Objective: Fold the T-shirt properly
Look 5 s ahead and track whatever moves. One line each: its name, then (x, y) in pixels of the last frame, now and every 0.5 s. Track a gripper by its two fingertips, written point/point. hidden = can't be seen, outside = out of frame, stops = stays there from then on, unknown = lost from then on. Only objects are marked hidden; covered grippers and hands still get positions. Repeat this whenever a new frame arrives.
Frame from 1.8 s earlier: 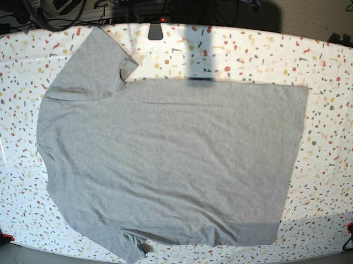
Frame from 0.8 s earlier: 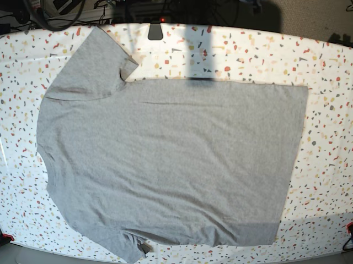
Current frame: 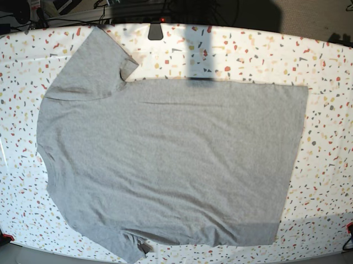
robot's left gripper: outside outside (286, 11)/(283, 8) (291, 63)/(288, 58) (293, 88)/(287, 79) (293, 93)/(290, 86) (289, 86)/(289, 86) stops
robot's right gripper: outside outside (52, 3)/(48, 7) (31, 40)/(27, 44) (27, 40)/(23, 44) (25, 39)/(21, 43) (37, 44)/(26, 55) (44, 54)/(37, 68) (60, 54)/(56, 66) (74, 65)/(69, 77) (87, 65)/(80, 79)

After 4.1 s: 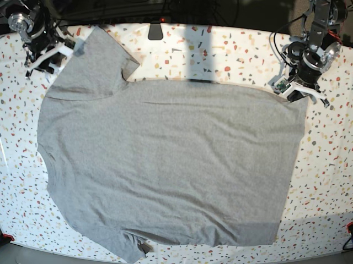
grey T-shirt: (161, 155) (161, 155) (161, 156) (161, 151) (162, 141) (164, 121) (162, 126) (163, 139) (163, 143) stops
robot's left gripper: (285, 87)/(285, 86) (285, 87)/(285, 86) (287, 86)/(287, 86) (287, 87)/(287, 86) (291, 79)/(290, 79) (296, 44)/(296, 44) (298, 67)/(298, 67) (308, 92)/(307, 92) (310, 105)/(309, 104) (312, 109)/(305, 106) (323, 111)/(312, 107)
robot's right gripper: (63, 58)/(59, 70) (76, 63)/(72, 75) (87, 64)/(80, 78) (79, 72)/(79, 72) (71, 59)/(71, 60) (69, 25)/(68, 25) (56, 57)/(55, 58) (54, 104)/(53, 105) (49, 110)/(48, 111) (56, 107)/(56, 108) (62, 112)/(62, 112)

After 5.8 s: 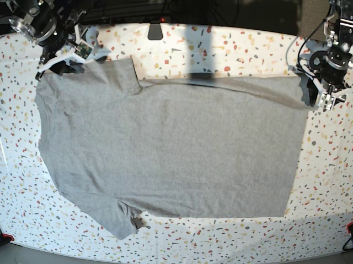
robot's right gripper: (91, 54)/(82, 71) (102, 43)/(97, 60) (114, 58)/(112, 65) (114, 79)/(114, 80) (117, 120)/(117, 121) (117, 147)/(116, 148) (130, 150)/(129, 151) (136, 148)/(123, 162) (130, 117)/(119, 132) (88, 81)/(76, 96) (69, 62)/(57, 76)

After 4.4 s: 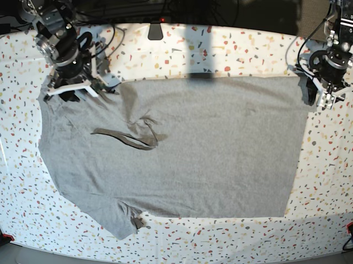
grey T-shirt: (165, 147) (165, 147) (165, 147) (165, 147) (165, 147) (165, 147) (167, 147) (169, 142) (169, 133) (170, 123) (166, 109)
robot's left gripper: (322, 107)/(311, 103) (322, 107)/(311, 103) (322, 107)/(311, 102) (323, 96)/(315, 88) (312, 84)/(305, 75) (308, 83)/(302, 75) (309, 76)/(308, 75) (311, 81)/(310, 80) (311, 81)/(310, 80) (321, 63)/(320, 62) (315, 51)/(314, 50)
robot's right gripper: (97, 87)/(85, 101) (68, 62)/(57, 77) (63, 77)/(52, 91) (61, 72)/(51, 86) (59, 71)/(48, 84) (57, 70)/(47, 84) (57, 70)/(46, 84) (58, 72)/(49, 86) (56, 86)/(55, 87) (45, 67)/(45, 68) (36, 37)/(35, 37)

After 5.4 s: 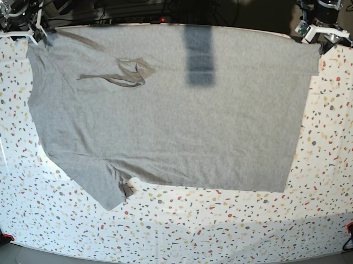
robot's left gripper: (325, 53)/(314, 44) (352, 83)/(339, 75) (339, 132)/(326, 128) (318, 160)/(306, 160) (297, 175)/(286, 175) (287, 171)/(276, 171) (275, 172)/(274, 172) (278, 178)/(277, 178) (291, 179)/(281, 179) (280, 175)/(272, 175) (280, 178)/(279, 178)
robot's right gripper: (37, 30)/(29, 38) (30, 56)/(20, 64) (56, 101)/(45, 106) (74, 148)/(64, 151) (78, 162)/(68, 165) (77, 162)/(68, 165) (76, 160)/(67, 163) (81, 183)/(71, 186) (82, 184)/(72, 187) (81, 182)/(71, 184) (82, 188)/(72, 191)

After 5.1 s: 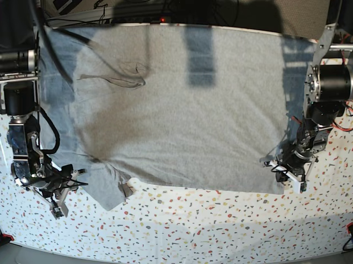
grey T-shirt: (165, 105) (165, 105) (165, 105) (165, 105) (165, 105) (165, 105) (165, 105) (165, 108) (166, 112) (169, 105) (169, 91)
robot's left gripper: (280, 178)/(279, 178) (278, 177)/(277, 177) (278, 177)/(277, 177) (278, 177)/(277, 177) (278, 177)/(277, 177) (278, 177)/(277, 177) (278, 177)/(277, 177) (275, 181)/(275, 181) (276, 188)/(275, 188) (285, 173)/(284, 173) (300, 147)/(299, 147)
robot's right gripper: (80, 190)/(70, 193) (75, 196)/(65, 197) (75, 177)/(63, 180) (71, 162)/(61, 166) (69, 165)/(66, 165) (58, 159)/(46, 162) (55, 156)/(55, 156) (59, 170)/(59, 170) (60, 162)/(59, 162) (48, 139)/(48, 139) (39, 117)/(38, 117)

